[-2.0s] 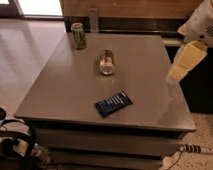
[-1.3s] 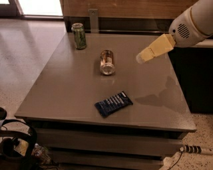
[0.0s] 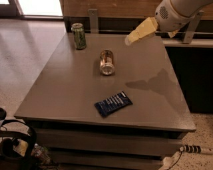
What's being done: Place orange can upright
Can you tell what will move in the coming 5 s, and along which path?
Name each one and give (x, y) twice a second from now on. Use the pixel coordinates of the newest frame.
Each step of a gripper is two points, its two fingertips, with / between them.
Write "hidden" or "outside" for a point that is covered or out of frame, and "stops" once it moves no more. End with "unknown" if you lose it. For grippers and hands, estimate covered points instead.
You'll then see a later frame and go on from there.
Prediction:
orange can: (107, 62) (107, 62) (107, 62) (107, 62) (107, 62) (107, 62) (107, 62) (110, 62) (113, 61) stops
robot gripper: (127, 42)/(171, 36) (116, 46)/(161, 40) (105, 50)/(151, 44) (97, 53)/(143, 48) (96, 55)/(139, 52) (95, 56)/(136, 54) (96, 59)/(132, 58) (99, 62)/(127, 62) (103, 64)/(123, 62) (104, 64)/(121, 62) (104, 64)/(121, 62)

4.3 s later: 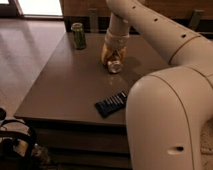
orange can: (114, 61) (113, 61) (116, 60) (123, 57) (138, 50) (143, 39) (142, 29) (136, 22) (131, 19) (126, 22) (120, 29)
robot gripper: (104, 64)/(122, 62) (104, 64)/(121, 62) (106, 62)/(123, 60) (113, 59)/(129, 56) (127, 51)/(138, 46) (131, 39)/(141, 34) (131, 30)/(140, 24) (125, 25)/(134, 17) (120, 23)/(130, 13) (116, 26)/(125, 16) (111, 33)/(119, 23)

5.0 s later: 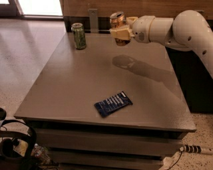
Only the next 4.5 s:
orange can: (120, 29) (118, 35) (116, 40) (114, 43) (112, 47) (110, 50) (110, 54) (111, 55) stops
robot gripper: (111, 33)/(119, 23) (110, 39)/(117, 29) (108, 43)/(116, 34) (106, 46)/(114, 37) (104, 50)/(112, 40) (101, 53)/(109, 44) (101, 56)/(110, 47) (103, 57)/(111, 48) stops

